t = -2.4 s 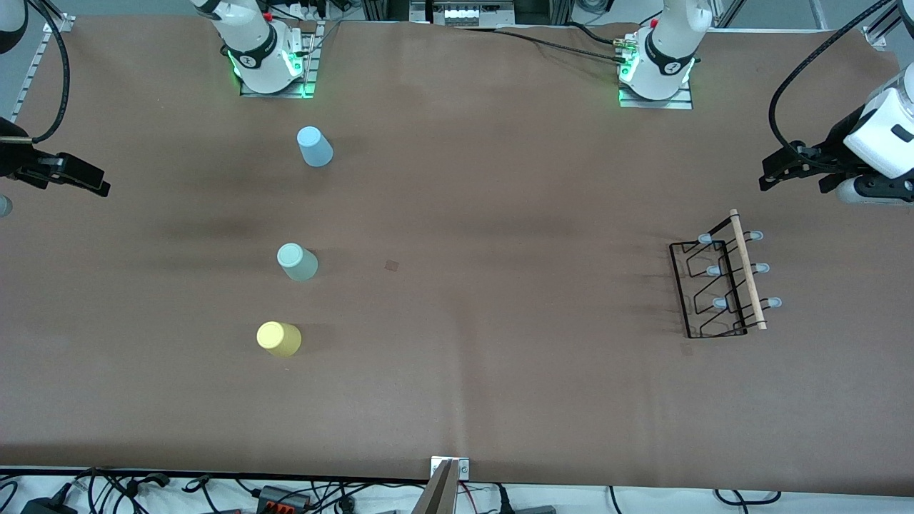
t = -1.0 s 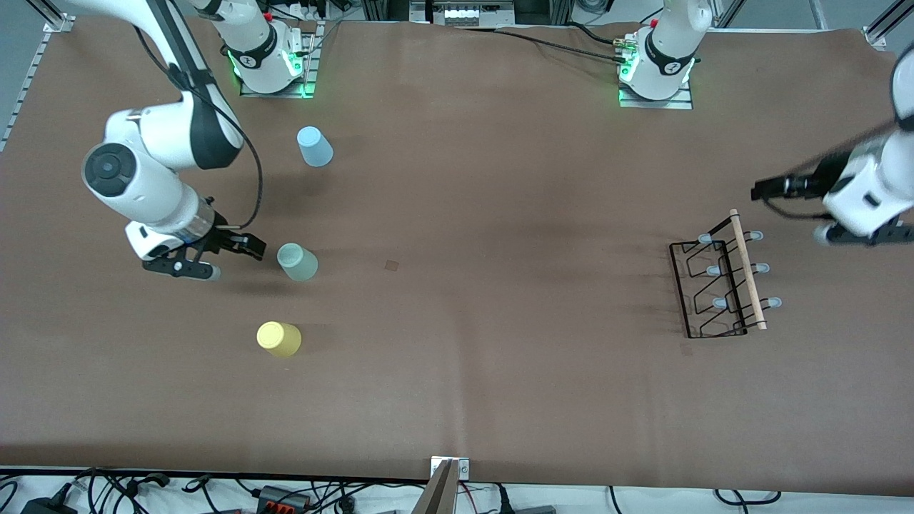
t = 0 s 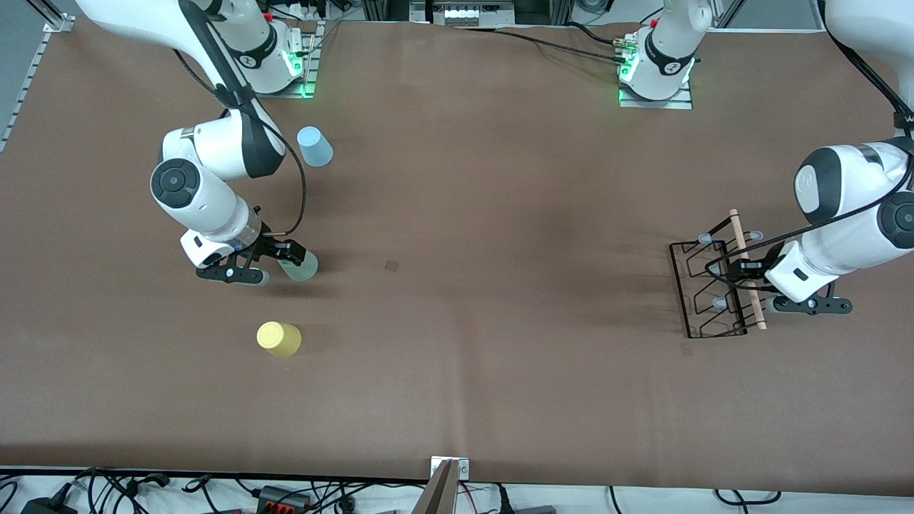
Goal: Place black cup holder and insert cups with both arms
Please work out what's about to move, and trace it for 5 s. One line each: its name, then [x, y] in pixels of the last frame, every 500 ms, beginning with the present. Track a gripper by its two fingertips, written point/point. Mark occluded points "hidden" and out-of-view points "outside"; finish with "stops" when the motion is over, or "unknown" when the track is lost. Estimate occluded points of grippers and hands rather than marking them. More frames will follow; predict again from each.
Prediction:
black wire cup holder with wooden handle: [721, 280] [723, 283] [721, 288] [635, 277] [520, 251] [477, 237] stops
pale green cup: [297, 261] [297, 261] [297, 261] [297, 261] [297, 261] [295, 263] [287, 270] [266, 268] [294, 249] [353, 225] [412, 201]
robot's left gripper: [732, 278]/[766, 279] [743, 275]/[751, 275] [744, 282]/[752, 283] [653, 273]/[661, 275] [516, 231]/[524, 232] [469, 223]/[476, 223] [469, 224]/[476, 224] [475, 237]/[510, 238] [592, 254]/[642, 259] [707, 252]/[763, 263] [736, 242]/[796, 250]
robot's right gripper: [258, 259]/[296, 263] [260, 258]/[298, 263] [262, 259]/[299, 264] [270, 259]/[306, 263] [273, 255]/[309, 260] [279, 258]/[304, 261] [274, 264]/[300, 267] [248, 262]/[276, 266] [264, 227]/[294, 234] [373, 181]/[401, 191] [419, 177]/[445, 189]

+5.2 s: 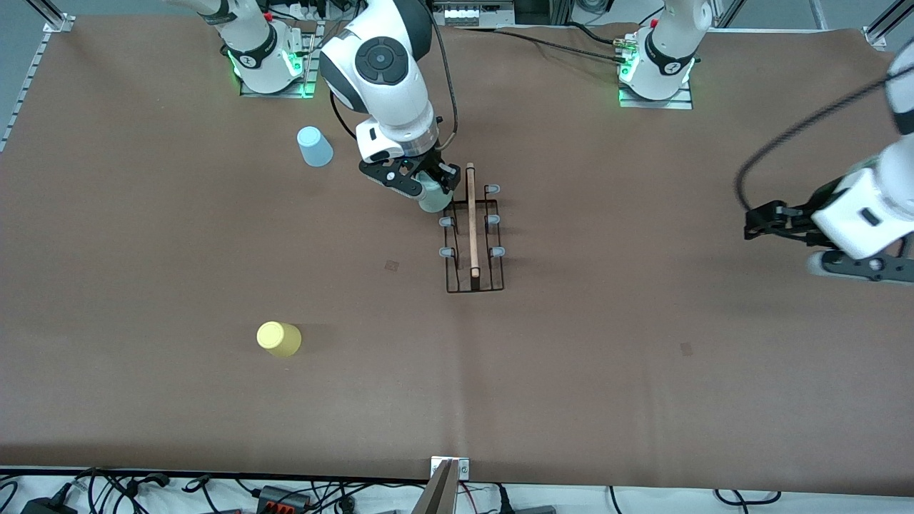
pale green cup: [431, 193] [439, 193] [445, 200] stops
yellow cup: [278, 338] [278, 338] [278, 338] [278, 338] [278, 338] [278, 338] [278, 340] [277, 343] [284, 336] [347, 299] [428, 254]
robot's left gripper: [748, 233]/[805, 239] [758, 213]/[815, 215] [757, 193]/[813, 195] stops
robot's right gripper: [421, 179]/[447, 190] [429, 180]/[454, 191] [425, 180]/[460, 196] [335, 215]/[378, 224] [250, 285]/[294, 282] [240, 323]/[282, 318] [243, 341]/[284, 336] [251, 342]/[285, 338] [258, 343]/[287, 338] [333, 281]/[364, 285] [410, 241]/[440, 248]

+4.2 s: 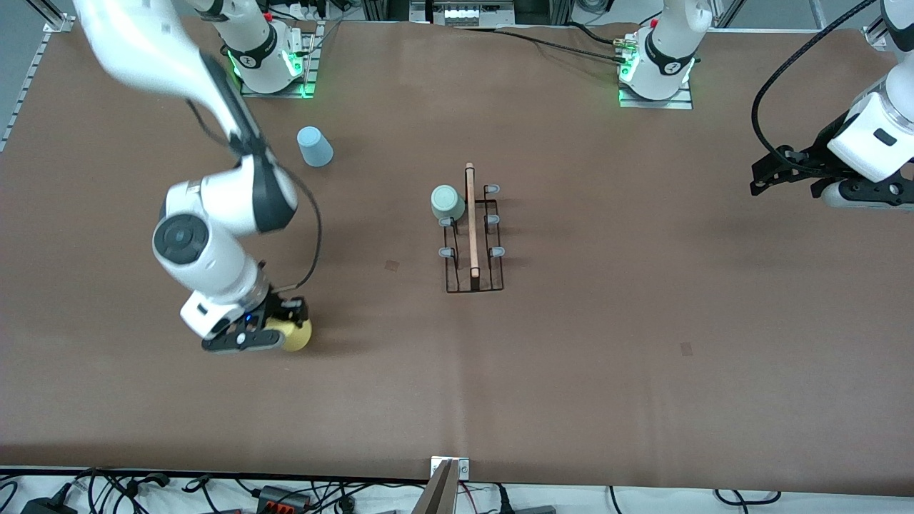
yellow cup: [290, 331] [378, 282] [433, 255] [443, 258] stops
robot's right gripper: [269, 326]/[299, 323] [381, 256]/[410, 262] [412, 242]/[442, 249] [427, 246]/[456, 252] [419, 250]/[460, 258] [285, 267]/[332, 279] [58, 235]/[107, 251] [20, 196]/[76, 208] [37, 194]/[94, 200] stops

